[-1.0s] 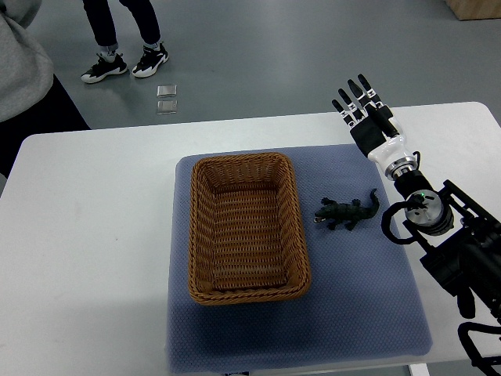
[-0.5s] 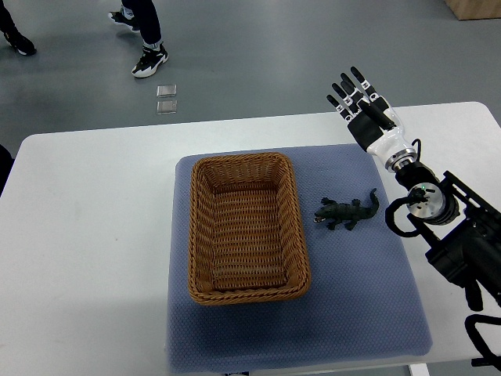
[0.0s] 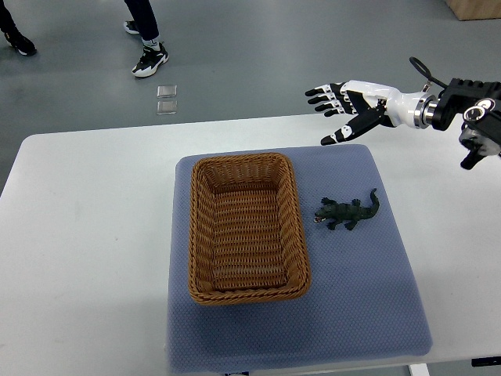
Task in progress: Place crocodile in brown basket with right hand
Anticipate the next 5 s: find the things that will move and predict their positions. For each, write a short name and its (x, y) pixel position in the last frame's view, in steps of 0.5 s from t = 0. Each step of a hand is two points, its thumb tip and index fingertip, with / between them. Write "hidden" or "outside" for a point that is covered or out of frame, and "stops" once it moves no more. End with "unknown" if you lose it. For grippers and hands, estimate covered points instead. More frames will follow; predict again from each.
dark green toy crocodile: (347, 211) (347, 211) (347, 211) (347, 211) (347, 212) (347, 211) (345, 193) (335, 156) (275, 147) (226, 188) (219, 209)
right robot hand: (323, 142)/(306, 93) (370, 201)/(323, 163) (364, 211)/(324, 176) (358, 220)/(324, 188) (352, 229)/(324, 201) (351, 223)/(328, 204) (350, 204)/(328, 185) (342, 167)/(318, 149) (286, 156)/(258, 139) (236, 198)/(209, 180) (227, 221)/(202, 200)

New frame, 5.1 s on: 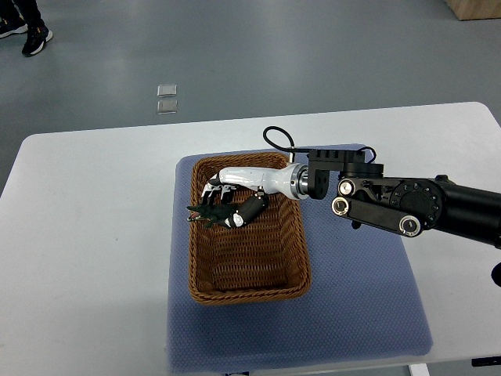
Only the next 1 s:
dark green toy crocodile: (219, 212) (233, 218) (234, 218)
right robot hand: (227, 224)/(203, 203) (244, 219)/(201, 176) (280, 123)/(261, 74)

